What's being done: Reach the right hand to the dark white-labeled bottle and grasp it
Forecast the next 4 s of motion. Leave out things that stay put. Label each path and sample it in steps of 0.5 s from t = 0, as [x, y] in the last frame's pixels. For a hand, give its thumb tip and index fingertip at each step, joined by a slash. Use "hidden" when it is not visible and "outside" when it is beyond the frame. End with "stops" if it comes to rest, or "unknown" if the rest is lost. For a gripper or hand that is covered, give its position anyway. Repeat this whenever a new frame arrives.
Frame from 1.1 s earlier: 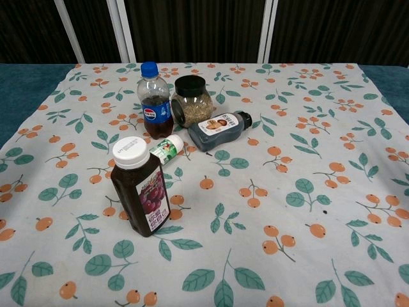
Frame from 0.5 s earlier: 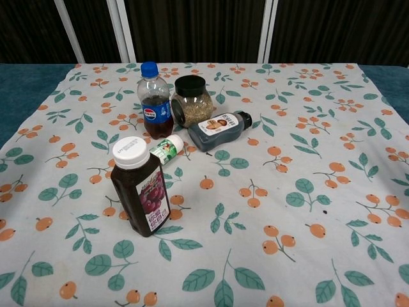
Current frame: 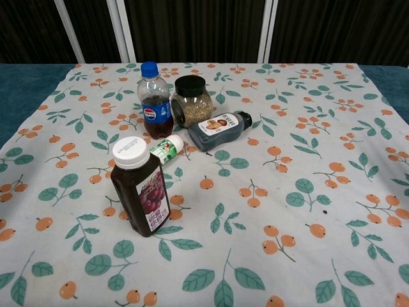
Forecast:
dark bottle with white label: [219, 130] [219, 130] [219, 130] [219, 130] [219, 130] [217, 131] [214, 134] [226, 128] [245, 98]
five-fingered robot hand: outside outside [328, 124]/[300, 65] [288, 125]/[262, 72] [250, 137]/[224, 88] [235, 149]/[211, 111] [221, 151]/[203, 122] [230, 139]/[215, 114] [260, 101]/[235, 84]

